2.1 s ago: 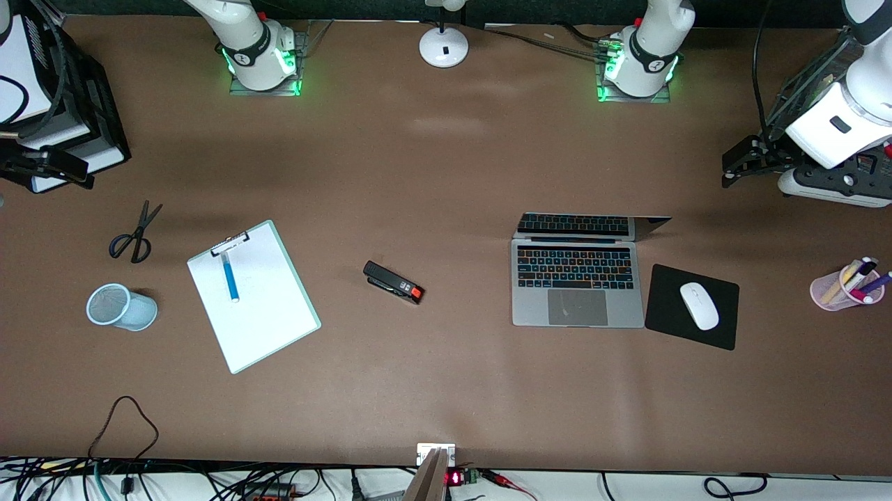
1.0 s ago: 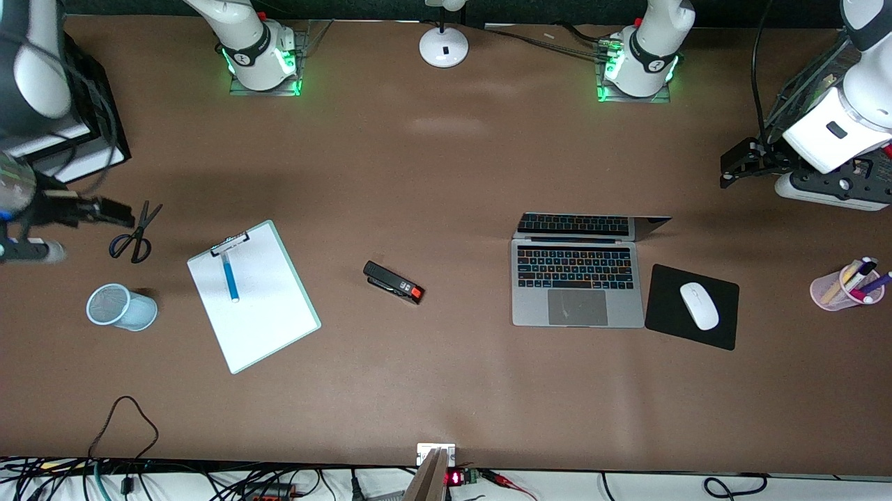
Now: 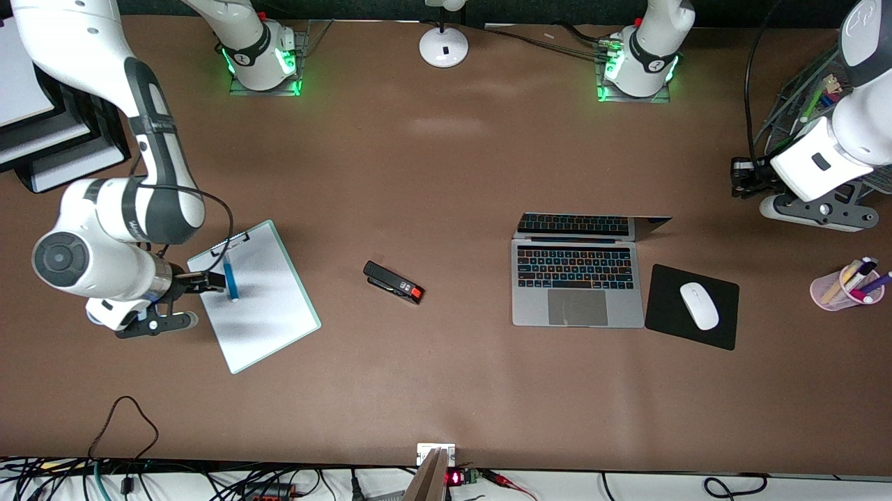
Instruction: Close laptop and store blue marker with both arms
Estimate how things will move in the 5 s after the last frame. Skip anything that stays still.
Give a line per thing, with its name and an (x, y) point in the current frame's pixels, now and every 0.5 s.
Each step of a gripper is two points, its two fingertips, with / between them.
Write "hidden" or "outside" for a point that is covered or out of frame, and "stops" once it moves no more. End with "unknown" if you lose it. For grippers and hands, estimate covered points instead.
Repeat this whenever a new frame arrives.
blue marker: (230, 277) (230, 277) (230, 277) (230, 277) (230, 277) (230, 277) (230, 277) (229, 278) (212, 285) (166, 296) (122, 305)
robot's left gripper: (730, 191)/(742, 193) (711, 172)/(712, 172) (624, 181)/(625, 181) (588, 206)/(589, 206) (590, 233)/(591, 233) (587, 265)/(587, 265) (585, 292)/(586, 292) (583, 304)/(583, 304) (574, 309)/(574, 309) (577, 312)/(578, 312) (615, 288)/(615, 289)
robot's right gripper: (177, 295)/(219, 288) (196, 297)/(234, 287) (202, 298)/(237, 284) (212, 299)/(239, 288) (216, 299)/(238, 290) (222, 298)/(240, 290) (224, 297)/(239, 291) (229, 296)/(237, 293) (225, 304)/(232, 301) (171, 319)/(179, 314) (134, 323)/(142, 317)

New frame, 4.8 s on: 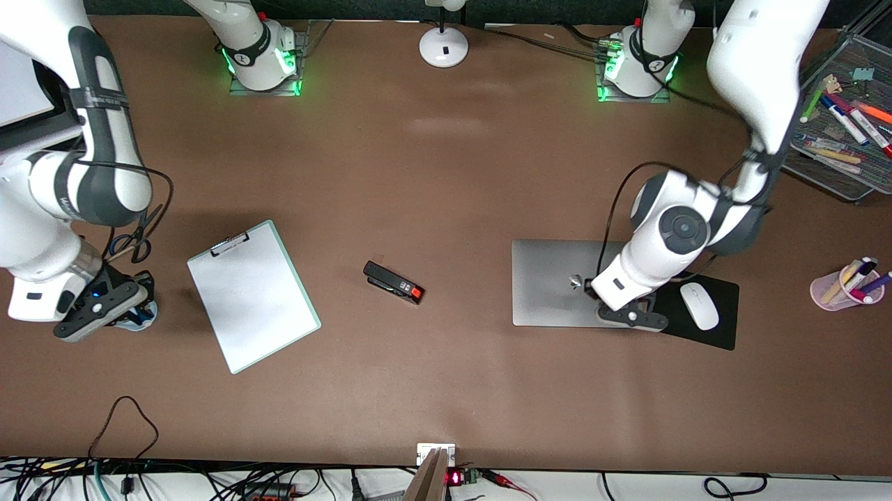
blue marker: (127, 303) (112, 308) (112, 302) (112, 285) (113, 282) (108, 280) (107, 283) (105, 288) stops
robot's left gripper: (598, 302)/(598, 302) (646, 257)/(648, 257) (645, 224)/(681, 230) (664, 210)/(719, 217) (700, 213)/(757, 215) (722, 188)/(778, 193) stops
robot's right gripper: (141, 321)/(150, 315) (120, 324)/(127, 317) (124, 314)/(129, 306) (130, 294)/(132, 286) (133, 290)/(134, 282) (130, 288)/(132, 280) (126, 290)/(128, 282) (127, 295)/(128, 288) stops

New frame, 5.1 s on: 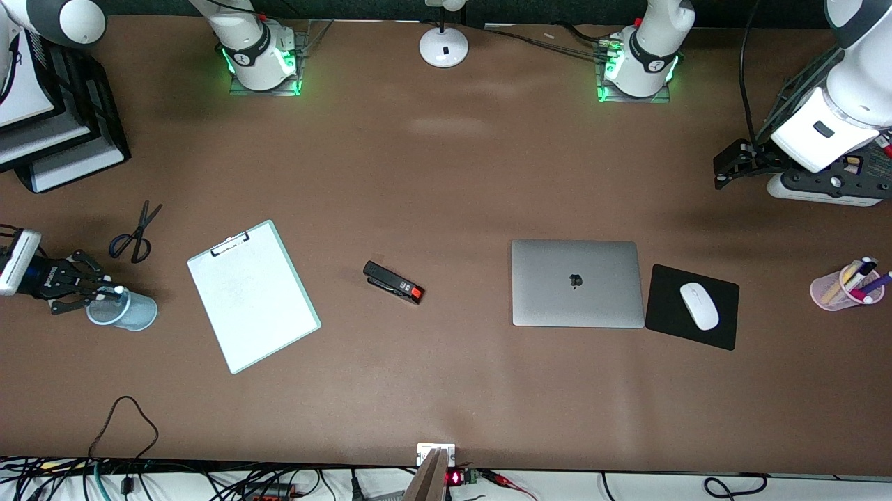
blue marker: (103, 289) (106, 293) (105, 305) (112, 309) stops
robot's right gripper: (124, 296)/(126, 288) (124, 299)/(128, 287) (105, 307)/(119, 269) (80, 302)/(92, 258) (76, 298)/(89, 249) (112, 283)/(132, 234) (148, 265)/(180, 232) (148, 246)/(198, 234) (69, 250)/(119, 253) (32, 195)/(86, 199) (33, 187)/(87, 191)

